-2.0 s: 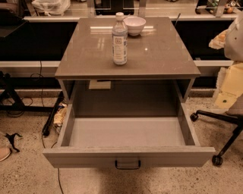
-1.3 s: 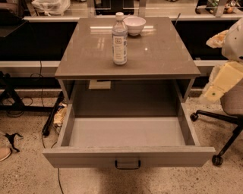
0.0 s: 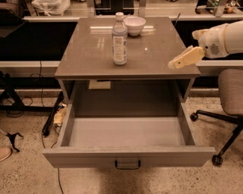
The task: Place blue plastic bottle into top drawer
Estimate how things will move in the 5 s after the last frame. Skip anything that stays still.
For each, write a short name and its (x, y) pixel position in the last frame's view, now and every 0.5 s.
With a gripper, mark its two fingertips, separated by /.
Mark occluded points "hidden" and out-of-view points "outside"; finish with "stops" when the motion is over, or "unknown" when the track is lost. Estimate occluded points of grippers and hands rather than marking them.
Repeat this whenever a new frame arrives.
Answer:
clear plastic water bottle: (120, 40) (120, 40) (120, 40) (120, 40) (120, 40) (118, 39) (117, 38) (126, 37) (136, 37) (135, 42) (135, 47)
robot gripper: (170, 66)/(193, 34) (152, 60)/(176, 30) (136, 57)/(160, 28) (124, 54)/(146, 28) (118, 50)/(136, 29) (115, 44)/(126, 31) (113, 41)/(121, 30) (122, 42)/(131, 29) (132, 42)/(141, 29) (132, 48)/(142, 33) (132, 54)/(142, 38)

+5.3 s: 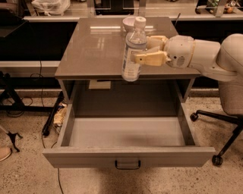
clear plastic water bottle: (135, 50) (126, 76) (118, 92) (112, 100) (107, 102) (101, 104) (96, 106) (94, 110) (93, 111) stops
robot gripper: (132, 58)/(142, 41) (124, 82)/(133, 66) (116, 98)/(125, 82) (109, 106)/(117, 91) (104, 108)/(111, 93) (99, 110)/(105, 95) (94, 112)/(100, 96) (92, 113)/(98, 98) (90, 115)/(95, 100) (89, 115)/(95, 99) (90, 118)/(97, 96)

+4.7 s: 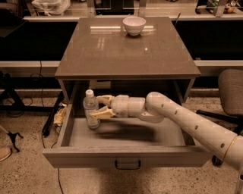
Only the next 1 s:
robot gripper: (89, 114)/(95, 99) (90, 120)/(99, 94) (92, 125)/(103, 89)

